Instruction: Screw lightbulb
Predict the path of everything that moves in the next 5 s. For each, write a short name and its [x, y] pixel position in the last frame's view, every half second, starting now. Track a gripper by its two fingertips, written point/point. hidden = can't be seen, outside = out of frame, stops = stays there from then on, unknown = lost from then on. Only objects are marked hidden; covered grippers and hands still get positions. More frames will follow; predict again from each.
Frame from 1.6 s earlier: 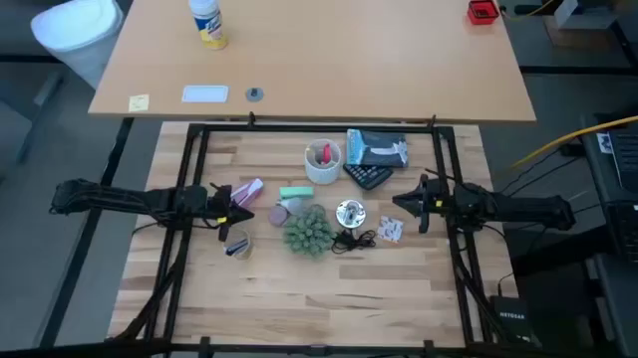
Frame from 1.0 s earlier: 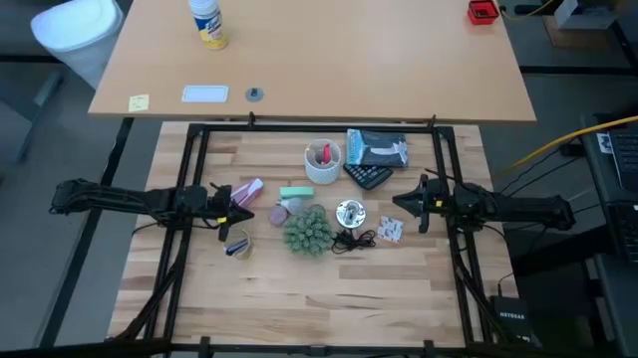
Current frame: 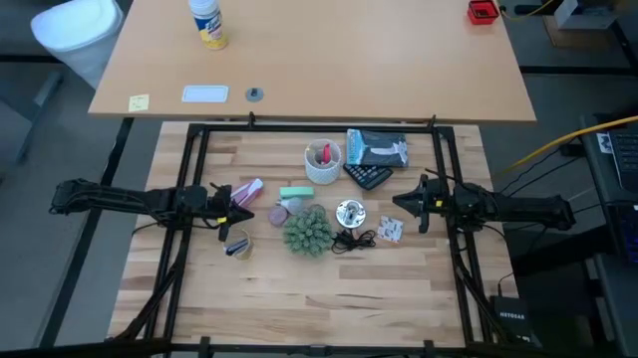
small round purple container: [278, 215] [278, 215] [278, 215] [278, 215] [278, 215] [278, 215] [278, 215] [278, 215] [277, 215] [273, 218] [263, 222]
robot's left gripper: [254, 217]/[254, 217] [254, 216]/[254, 216] [254, 216]/[254, 216] [256, 200]/[256, 200] [245, 175]/[245, 175] [278, 164]/[281, 171] [280, 188]/[282, 195] [288, 193]/[290, 202] [286, 198]/[287, 207] [289, 200]/[290, 210] [294, 201]/[295, 208]

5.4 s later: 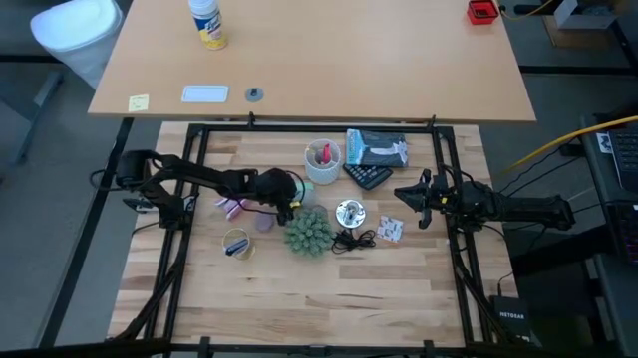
white lightbulb: [304, 197] [312, 184] [326, 187] [348, 190] [358, 183] [358, 182] [359, 183] [360, 190] [362, 197] stops
robot's left gripper: [296, 199]/[299, 205] [306, 186]/[308, 192] [323, 188]/[324, 194] [348, 194]/[350, 202] [353, 186]/[356, 193] [354, 184]/[356, 192] [355, 185]/[357, 192] [358, 197]/[359, 205] stops
robot's right gripper: [395, 194]/[395, 191] [395, 194]/[395, 191] [396, 193]/[396, 190] [396, 191]/[396, 188] [387, 189]/[387, 187] [377, 195]/[377, 193] [374, 194]/[375, 192] [375, 189]/[375, 187] [374, 190]/[374, 188] stops

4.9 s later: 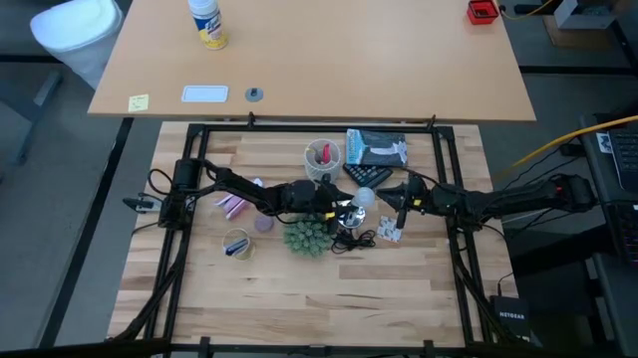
robot's right gripper: [377, 194]/[378, 192] [377, 194]/[378, 192] [376, 197]/[377, 195] [376, 197]/[376, 195] [380, 191]/[380, 188] [379, 195]/[380, 193] [371, 197]/[371, 195] [362, 198]/[363, 196] stops

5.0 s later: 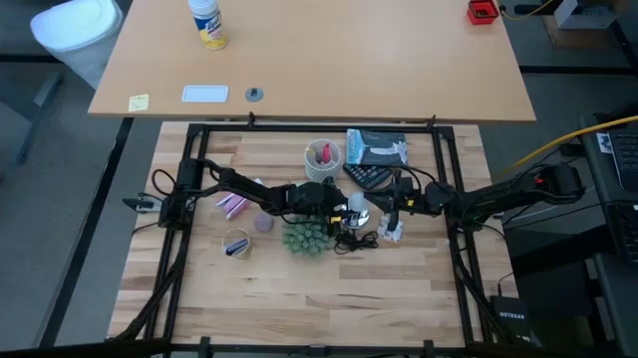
robot's left gripper: [355, 205]/[356, 212] [355, 205]/[356, 212] [354, 204]/[356, 212] [354, 201]/[356, 215] [344, 201]/[346, 214] [347, 215]/[347, 228] [352, 216]/[353, 221] [352, 211]/[352, 212] [351, 206]/[351, 206] [349, 197]/[349, 197] [348, 194]/[348, 194]
robot's right gripper: [364, 195]/[364, 192] [355, 198]/[355, 195] [355, 199]/[356, 197] [355, 200]/[356, 197] [355, 200]/[356, 197] [355, 199]/[356, 197] [355, 199]/[356, 197] [355, 200]/[356, 198] [355, 203]/[355, 201] stops

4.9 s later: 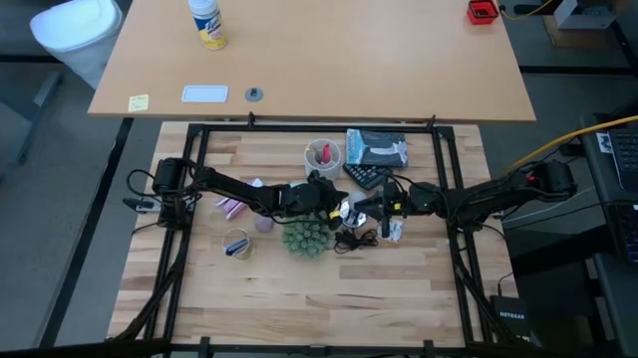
robot's left gripper: [348, 195]/[348, 195] [347, 194]/[347, 194] [340, 186]/[340, 186] [343, 210]/[343, 210] [348, 212]/[348, 212] [349, 214]/[349, 214] [349, 210]/[349, 210] [348, 206]/[348, 206] [346, 198]/[346, 198] [344, 195]/[344, 195] [344, 203]/[344, 203]
robot's right gripper: [355, 207]/[355, 205] [356, 202]/[356, 200] [362, 192]/[363, 190] [363, 193]/[364, 191] [363, 194]/[364, 192] [363, 194]/[364, 192] [363, 198]/[363, 196] [363, 201]/[363, 199] [365, 212]/[365, 210] [365, 211]/[365, 209] [374, 189]/[375, 187]

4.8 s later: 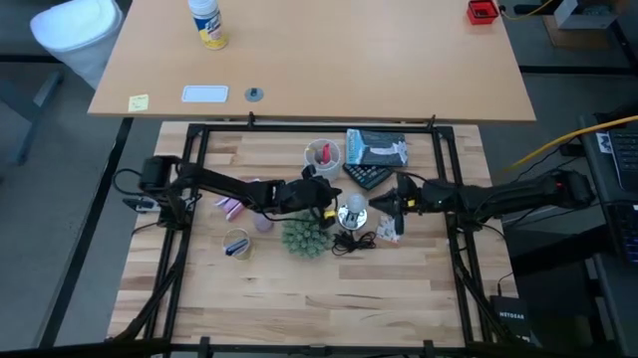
robot's left gripper: [341, 192]/[341, 192] [349, 212]/[349, 213] [348, 210]/[348, 210] [344, 205]/[344, 205] [343, 199]/[343, 199] [342, 191]/[342, 191] [348, 215]/[348, 215] [351, 217]/[351, 217] [349, 208]/[349, 208] [344, 200]/[344, 200] [340, 193]/[340, 193]
robot's right gripper: [370, 203]/[370, 201] [370, 190]/[371, 188] [364, 199]/[365, 197] [364, 205]/[364, 203] [364, 211]/[364, 209] [371, 192]/[372, 189] [372, 189]/[373, 187] [364, 195]/[365, 193] [363, 201]/[363, 199] [362, 211]/[363, 209] [363, 210]/[362, 208]

